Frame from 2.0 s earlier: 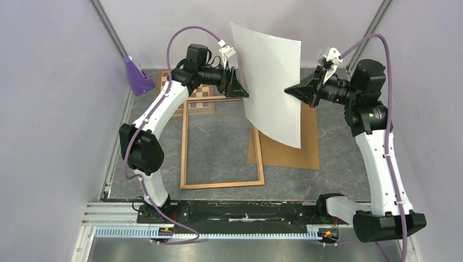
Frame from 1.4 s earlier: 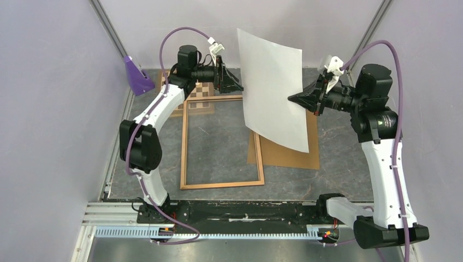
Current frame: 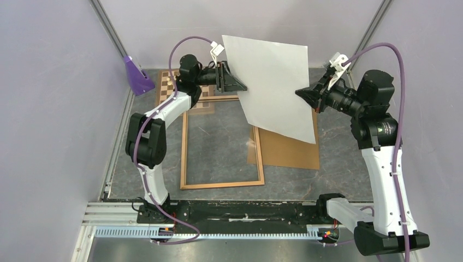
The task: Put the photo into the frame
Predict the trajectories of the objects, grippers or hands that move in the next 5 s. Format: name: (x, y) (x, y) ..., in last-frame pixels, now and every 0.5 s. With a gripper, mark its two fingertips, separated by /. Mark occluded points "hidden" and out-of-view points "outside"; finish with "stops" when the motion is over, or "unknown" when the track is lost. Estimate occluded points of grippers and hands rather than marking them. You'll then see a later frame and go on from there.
white photo sheet: (272, 86) (269, 94) (262, 104) (247, 117) (232, 125) (223, 128) (222, 131) (222, 133) (223, 135) (222, 137) (221, 139)
robot's left gripper: (247, 86)/(247, 88) (243, 91)/(244, 92) (242, 98)/(242, 98) (229, 110)/(229, 110) (210, 115)/(210, 115) (201, 117)/(201, 117) (200, 121)/(200, 121) (200, 122)/(200, 122) (200, 125)/(200, 125) stops
robot's right gripper: (297, 90)/(297, 90) (297, 91)/(297, 91) (290, 101)/(290, 101) (274, 107)/(274, 107) (255, 114)/(255, 114) (246, 115)/(246, 115) (244, 117)/(244, 117) (244, 118)/(244, 118) (244, 121)/(244, 121) (244, 122)/(245, 122) (245, 125)/(251, 123)

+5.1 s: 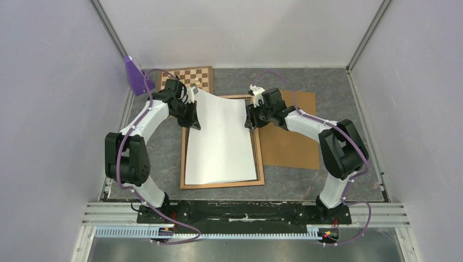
robot's left gripper: (199, 128)/(199, 128) (200, 129)/(200, 129) (202, 128)/(202, 128) (203, 128)/(203, 128) (202, 128)/(202, 128) (202, 129)/(202, 129) (202, 130)/(202, 130) (200, 130)/(203, 129) (195, 130)/(203, 129) (187, 128)/(198, 128) (182, 126)/(194, 126)
robot's right gripper: (245, 125)/(252, 122) (249, 120)/(256, 117) (254, 114)/(262, 111) (255, 114)/(263, 111) (255, 114)/(263, 111) (255, 114)/(263, 112) (256, 116)/(263, 113) (256, 116)/(263, 113) (255, 116)/(263, 113) (256, 118)/(263, 115) (252, 120)/(260, 117)

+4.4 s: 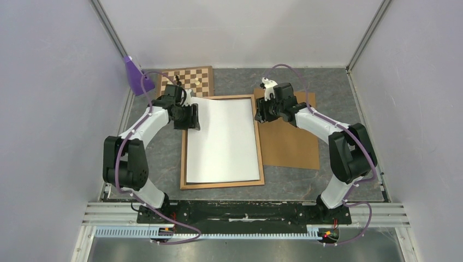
robot's left gripper: (188, 129)/(199, 128) (182, 126)/(194, 126) (180, 128)/(192, 129) (179, 128)/(191, 129) (178, 127)/(191, 129) (178, 128)/(191, 130) (178, 127)/(191, 129) (178, 127)/(191, 129) (178, 127)/(191, 129) (178, 127)/(191, 129) (176, 122)/(190, 125)
robot's right gripper: (256, 118)/(263, 115) (254, 119)/(261, 116) (239, 132)/(245, 125) (239, 152)/(241, 143) (236, 155)/(238, 146) (235, 156)/(236, 147) (234, 159)/(235, 150) (232, 159)/(233, 150) (232, 158)/(234, 150) (232, 157)/(234, 148) (227, 137)/(233, 123)

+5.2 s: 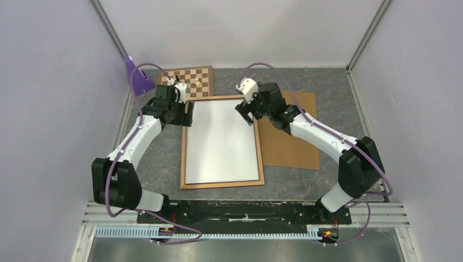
white photo sheet: (221, 141) (221, 141) (221, 141) (221, 141) (221, 141) (221, 141) (220, 141) (217, 142) (213, 142) (208, 143) (208, 143)
wooden picture frame: (221, 142) (221, 142) (221, 142) (221, 142) (221, 142) (221, 142) (220, 142) (217, 142) (212, 142) (208, 143) (207, 143)
robot's left gripper: (174, 118)/(191, 121) (177, 110)/(194, 113) (190, 110)/(205, 113) (221, 110)/(235, 117) (248, 111)/(262, 120) (265, 130)/(275, 143) (262, 137)/(271, 149) (259, 137)/(268, 149) (255, 136)/(264, 147) (250, 137)/(259, 149) (251, 134)/(264, 143)
robot's right gripper: (243, 114)/(256, 100) (279, 105)/(296, 99) (298, 124)/(314, 121) (308, 139)/(325, 137) (308, 143)/(323, 140) (311, 146)/(326, 144) (312, 146)/(327, 143) (313, 143)/(327, 140) stops

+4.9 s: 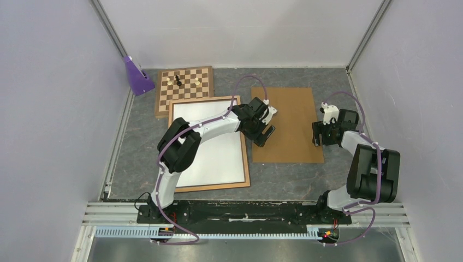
brown backing board: (285, 126) (287, 126) (288, 126) (289, 126) (289, 126) (288, 126) (287, 126) (288, 126) (288, 124) (286, 116) (282, 111)
robot's left gripper: (250, 135)/(263, 145) (256, 130)/(269, 139) (256, 132)/(268, 139) (256, 132)/(270, 138) (252, 132)/(267, 135) (254, 133)/(269, 135) (254, 134)/(269, 135) (254, 134)/(269, 135) (254, 134)/(268, 135) stops
robot's right gripper: (314, 141)/(329, 138) (317, 141)/(332, 139) (316, 133)/(328, 133) (315, 132)/(326, 131) (315, 132)/(325, 132) (311, 132)/(320, 132) (312, 133)/(319, 133) (312, 137)/(320, 137) (313, 126)/(321, 125) (305, 108)/(313, 105) (295, 102)/(301, 97)

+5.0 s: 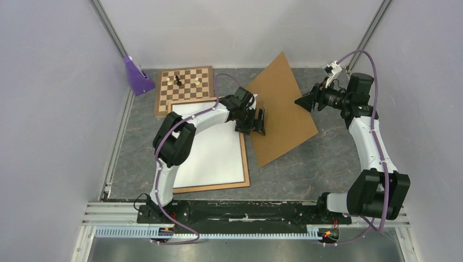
brown backing board: (281, 111) (275, 110) (267, 110) (262, 111) (259, 112) (256, 113) (252, 114) (251, 114) (250, 114) (248, 114) (244, 116)
robot's left gripper: (250, 135)/(265, 135) (249, 135)/(263, 136) (244, 129)/(259, 130) (237, 115)/(252, 116) (234, 98)/(249, 96) (238, 82)/(254, 75) (244, 88)/(258, 79) (242, 101)/(255, 94) (243, 99)/(253, 93) (242, 98)/(247, 95) (237, 100)/(243, 97)
robot's right gripper: (294, 101)/(301, 97) (284, 102)/(289, 95) (270, 112)/(273, 105) (266, 114)/(268, 107) (261, 115)/(264, 108) (258, 116)/(261, 108) (251, 118)/(255, 109) (249, 119)/(252, 110) (249, 119)/(252, 108) (250, 108)/(256, 95) (260, 106)/(268, 96)

